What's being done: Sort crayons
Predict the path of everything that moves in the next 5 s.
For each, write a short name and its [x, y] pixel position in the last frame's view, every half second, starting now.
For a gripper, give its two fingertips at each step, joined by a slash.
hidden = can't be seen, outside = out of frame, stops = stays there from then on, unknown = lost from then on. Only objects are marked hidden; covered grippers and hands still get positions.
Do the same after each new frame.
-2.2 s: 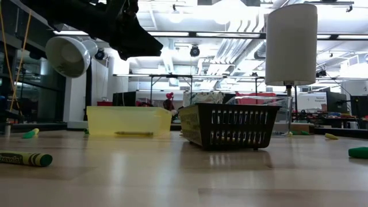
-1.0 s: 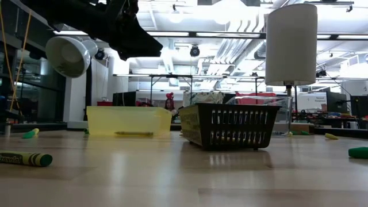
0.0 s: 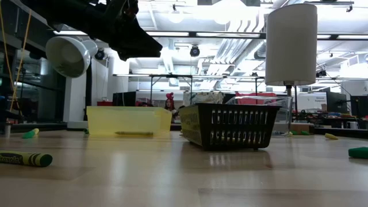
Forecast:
dark crayon: hidden hidden hidden hidden hidden hidden [351, 68] [249, 70] [214, 57] [214, 43] [214, 50]
robot's left gripper: [161, 54]/[162, 49] [161, 54]/[162, 49] [161, 54]/[162, 49] [161, 54]/[161, 49] [161, 54]/[161, 49] [160, 47]/[162, 41] [155, 25]/[156, 18] [154, 2]/outside outside [172, 24]/[174, 18] [169, 18]/[170, 10]
robot's right gripper: outside outside outside outside outside outside [352, 70]/[352, 70] [246, 68]/[246, 68] [208, 61]/[208, 61] [211, 38]/[211, 38] [222, 60]/[222, 60]

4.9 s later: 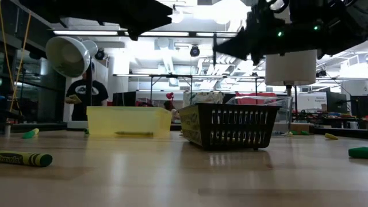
robot's left gripper: [172, 19]/[172, 11] [167, 19]/[167, 11] [167, 22]/[167, 14] [167, 22]/[167, 14] [167, 24]/[167, 16] [166, 25]/[167, 18] [166, 23]/[166, 15] outside [59, 85]/[2, 84] [60, 129]/[20, 134] [47, 148]/outside
robot's right gripper: [214, 50]/[214, 50] [250, 84]/[250, 84] [250, 86]/[252, 86] [247, 86]/[254, 86] [218, 40]/[223, 46] [217, 6]/[214, 18] [216, 8]/[214, 20] [217, 5]/[214, 18] stops

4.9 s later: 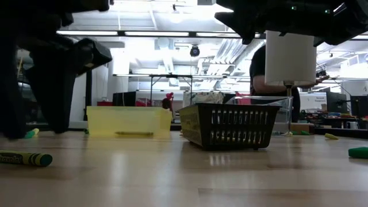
green Crayola crayon: [16, 158] [16, 158] [46, 68] [64, 14] hidden hidden hidden hidden hidden hidden hidden
robot's left gripper: [59, 133]/[21, 139] [41, 167]/[4, 178] [105, 79]/[105, 79] [13, 23]/[13, 23] outside outside outside [79, 17]/[60, 19] [144, 21]/[144, 14] [148, 23]/[149, 18] [148, 23]/[149, 19]
robot's right gripper: [217, 2]/[214, 15] [217, 5]/[214, 17] [217, 5]/[214, 17] [216, 9]/[214, 21] [217, 6]/[214, 18] [217, 6]/[214, 18] [217, 6]/[214, 18] [217, 6]/[214, 18] [217, 6]/[214, 17] [218, 5]/[215, 17] [248, 7]/[242, 29]

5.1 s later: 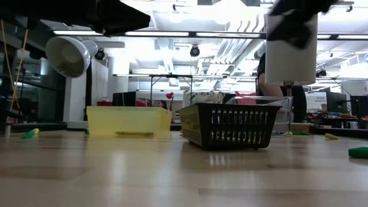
robot's left gripper: [148, 23]/[149, 19] [148, 24]/[149, 19] [148, 24]/[149, 19] [148, 24]/[149, 19] [148, 24]/[149, 19] [148, 24]/[149, 19] [148, 24]/[149, 19] [148, 26]/[149, 21] [145, 16]/[146, 9] [143, 22]/[144, 17] outside
robot's right gripper: [271, 17]/[267, 39] outside outside outside outside outside outside outside outside [337, 73]/[337, 73] [222, 72]/[222, 72]

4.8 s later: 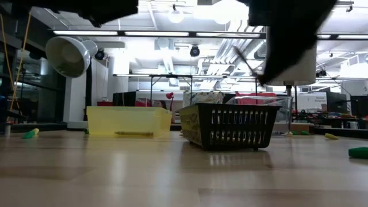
yellow crayon: [249, 66] [213, 49] [212, 55] [224, 72] hidden hidden hidden hidden hidden hidden hidden
robot's left gripper: [137, 9]/[138, 3] outside outside [132, 12]/[132, 5] [133, 12]/[132, 6] [133, 13]/[133, 7] [135, 17]/[135, 12] [134, 22]/[135, 17] stops
robot's right gripper: [262, 86]/[262, 86] [191, 50]/[191, 50] [214, 77]/[214, 77] [231, 94]/[232, 96] [228, 81]/[229, 90] [191, 51]/[194, 60] [189, 99]/[196, 100] [190, 124]/[195, 123] [196, 126]/[199, 125] [204, 134]/[207, 134] [209, 135]/[209, 135]

